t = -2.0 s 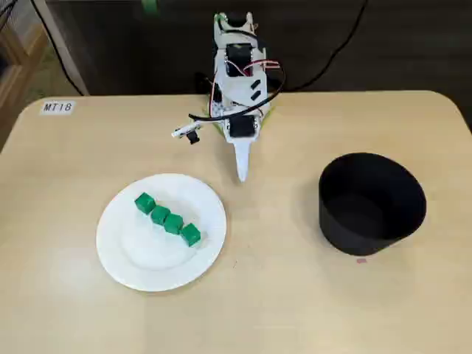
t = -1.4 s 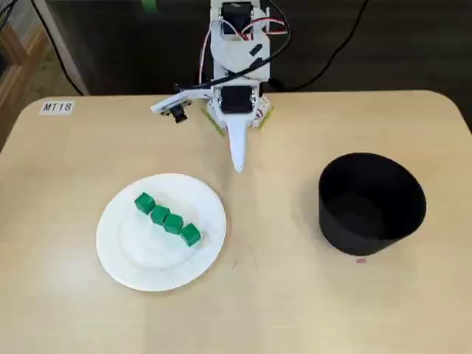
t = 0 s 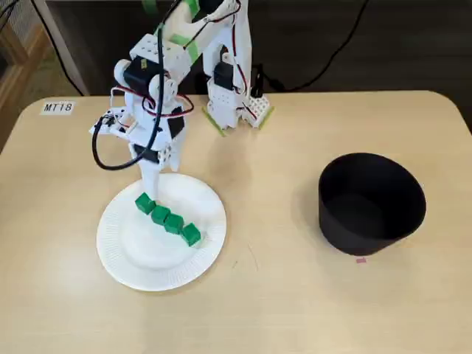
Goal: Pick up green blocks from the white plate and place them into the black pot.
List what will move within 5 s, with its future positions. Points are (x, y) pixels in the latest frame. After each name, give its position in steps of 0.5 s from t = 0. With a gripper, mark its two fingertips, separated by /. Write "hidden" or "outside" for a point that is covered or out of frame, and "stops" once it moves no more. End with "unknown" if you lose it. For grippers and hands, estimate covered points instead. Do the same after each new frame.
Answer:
green block: (160, 215) (160, 215) (161, 215) (187, 205) (319, 159) (364, 175) (373, 213) (363, 210) stops
gripper: (173, 171)/(155, 198) (166, 193)/(149, 227) (170, 205)/(159, 226) (150, 209)/(143, 218) (306, 153)/(310, 152) (374, 184)/(383, 184) (363, 186)/(389, 188) (233, 179)/(233, 179) (188, 175)/(186, 179) (172, 194)/(158, 230) (180, 206)/(167, 239)

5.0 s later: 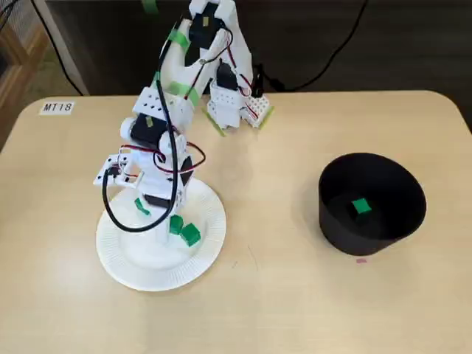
green block: (145, 203) hidden hidden hidden hidden (145, 203) (145, 203) (145, 203) (145, 203) (144, 203) (178, 195)
green block: (173, 224) (161, 216) (148, 208) (220, 215) (292, 222) (364, 229) stops
gripper: (180, 206)/(167, 239) (180, 222)/(176, 232) (158, 212)/(152, 220) (344, 181)/(350, 182) (375, 179)/(385, 177) (341, 183)/(344, 184) (205, 175)/(205, 175) (169, 177)/(169, 177) (158, 188)/(134, 209) (156, 200)/(139, 217) (149, 209)/(141, 215)

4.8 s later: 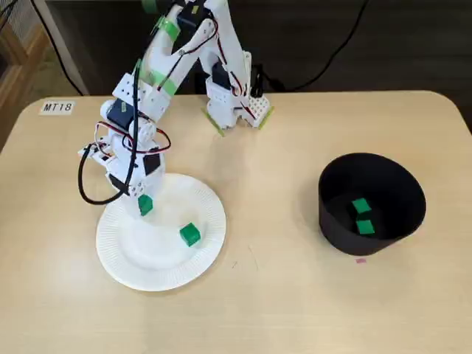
green block: (143, 204) (230, 182) (317, 159) (326, 183) (336, 207) (340, 221) stops
gripper: (148, 206)/(141, 213) (147, 209)/(139, 215) (315, 167)/(318, 170) (363, 157)/(370, 158) (358, 178)/(378, 180) (319, 184)/(320, 184) (225, 199)/(225, 199) (197, 206)/(195, 207) (206, 187)/(184, 210) (208, 183)/(184, 206) (209, 203)/(184, 225)

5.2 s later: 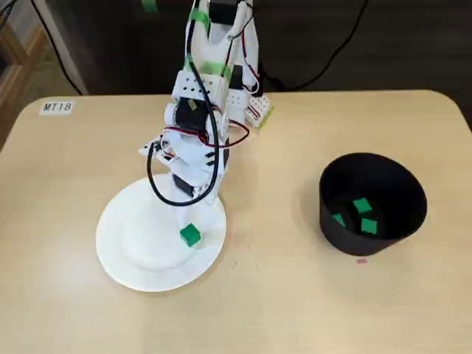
green block: (368, 228) (368, 228) (368, 228) (368, 228) (368, 228) (368, 228) (363, 229) stops
green block: (190, 235) (191, 232) (192, 232) (190, 232) (215, 218) (365, 154) (377, 185) (382, 227) stops
gripper: (208, 205)/(184, 227) (201, 219)/(177, 241) (200, 223)/(181, 241) (193, 230)/(185, 238) (227, 218)/(222, 219) (368, 162)/(376, 155) (374, 162)/(389, 153) (354, 169)/(371, 161) (249, 146)/(249, 146) (242, 172)/(242, 172) (238, 177)/(238, 177)

